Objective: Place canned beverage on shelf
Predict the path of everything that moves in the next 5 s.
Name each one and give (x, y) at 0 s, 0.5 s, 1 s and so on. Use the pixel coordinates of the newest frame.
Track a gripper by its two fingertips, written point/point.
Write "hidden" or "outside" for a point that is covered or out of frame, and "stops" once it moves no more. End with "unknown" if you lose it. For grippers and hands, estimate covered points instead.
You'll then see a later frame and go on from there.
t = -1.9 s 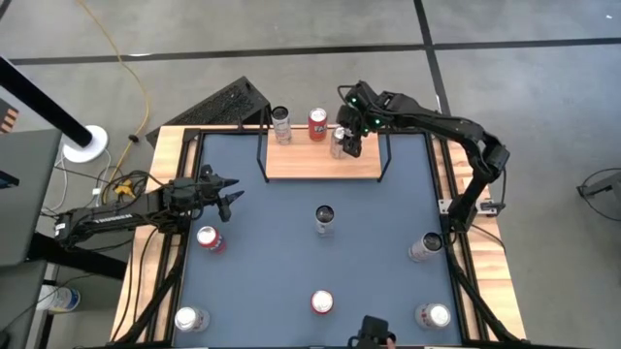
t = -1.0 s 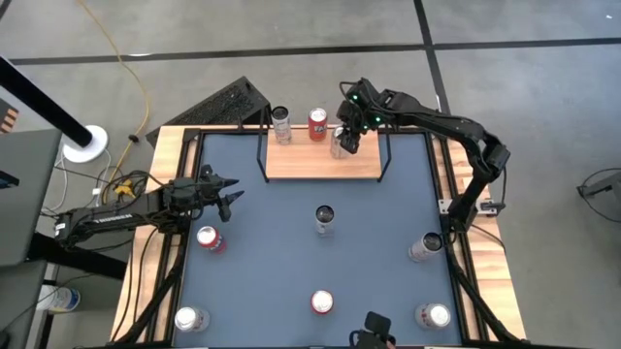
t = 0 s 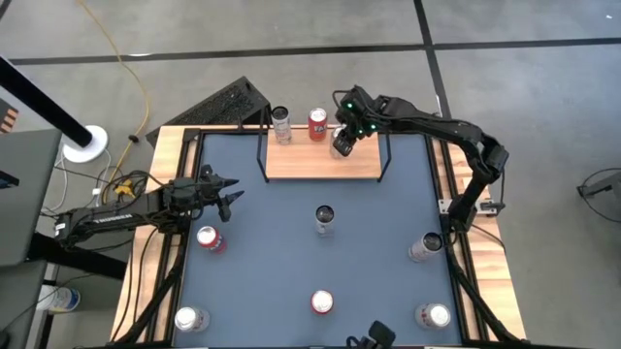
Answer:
robot's right gripper: (337, 140)/(343, 132) (336, 135)/(345, 131) (332, 131)/(340, 124) (339, 137)/(343, 127) (341, 137)/(344, 128) (342, 138)/(346, 130) (341, 136)/(347, 131) (337, 133)/(345, 128) (333, 125)/(340, 119) (339, 129)/(343, 121) (337, 134)/(341, 127)

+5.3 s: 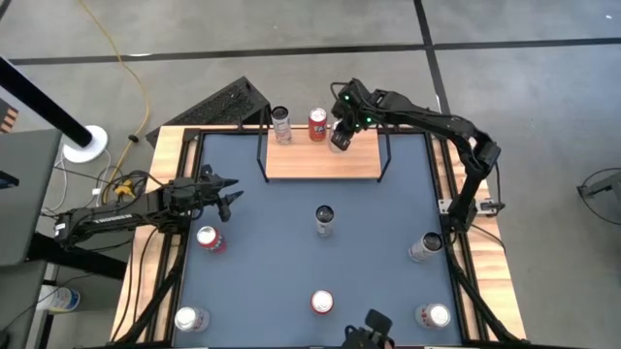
silver can with silver top: (338, 136) (343, 134) (351, 132) (359, 130) stops
robot's right gripper: (338, 134)/(342, 128) (343, 134)/(348, 128) (353, 131)/(359, 127) (361, 127)/(366, 124) (361, 126)/(366, 122) (360, 126)/(366, 122) (358, 127)/(363, 123) (356, 125)/(361, 121) (353, 122)/(358, 117) (358, 139)/(362, 134) (363, 135)/(367, 131)

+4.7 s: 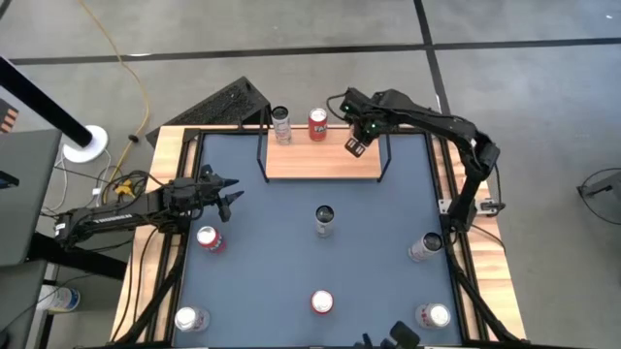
robot's left gripper: (239, 182)/(244, 191) (239, 182)/(244, 191) (239, 182)/(244, 191) (239, 182)/(244, 191) (239, 182)/(244, 191) (239, 177)/(244, 184) (248, 183)/(250, 194) (265, 182)/(265, 197) (297, 172)/(295, 192) (317, 206)/(309, 225) (314, 194)/(311, 214)
robot's right gripper: (361, 140)/(365, 135) (361, 134)/(365, 130) (364, 149)/(367, 145) (357, 200)/(358, 193) (338, 227)/(339, 220) (336, 219)/(338, 212) (338, 202)/(340, 196) (338, 199)/(339, 193) (339, 200)/(340, 194) (340, 201)/(341, 195) (343, 238)/(341, 232)

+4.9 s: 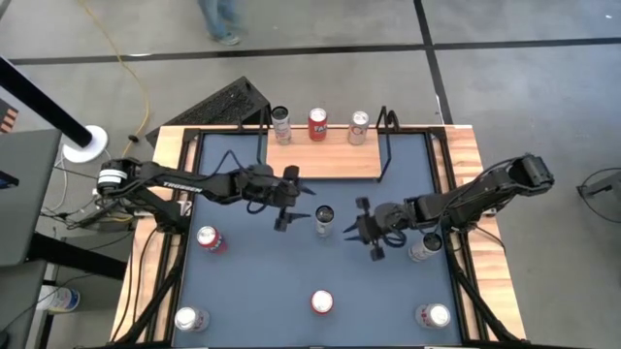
robot's left gripper: (315, 195)/(312, 214) (309, 199)/(306, 216) (314, 207)/(312, 216) (314, 220)/(313, 221) (308, 215)/(308, 215) (306, 206)/(305, 211) (311, 182)/(315, 205) (319, 189)/(322, 212) (327, 195)/(329, 218) (326, 195)/(328, 218) (328, 199)/(331, 222)
robot's right gripper: (345, 237)/(344, 231) (334, 237)/(332, 230) (332, 236)/(331, 230) (332, 221)/(331, 215) (336, 213)/(336, 207) stops

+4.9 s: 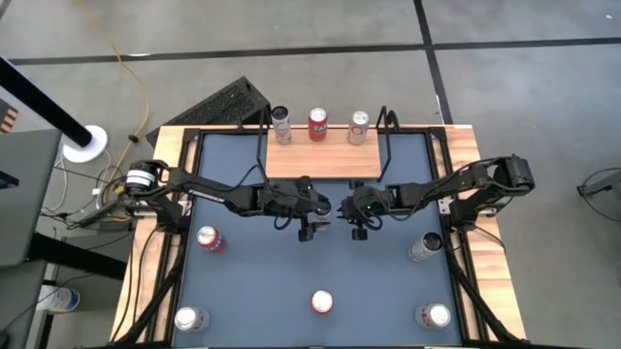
silver can with black top: (321, 214) (321, 214) (319, 209) (312, 192) (303, 167) (295, 147) (290, 144) (288, 147) (285, 145) stops
robot's left gripper: (328, 199)/(330, 222) (328, 202)/(330, 219) (328, 200)/(328, 216) (317, 178)/(319, 195) (307, 154)/(310, 171) (295, 121)/(301, 137) (296, 129)/(300, 144) (290, 132)/(294, 146) (287, 129)/(292, 142) stops

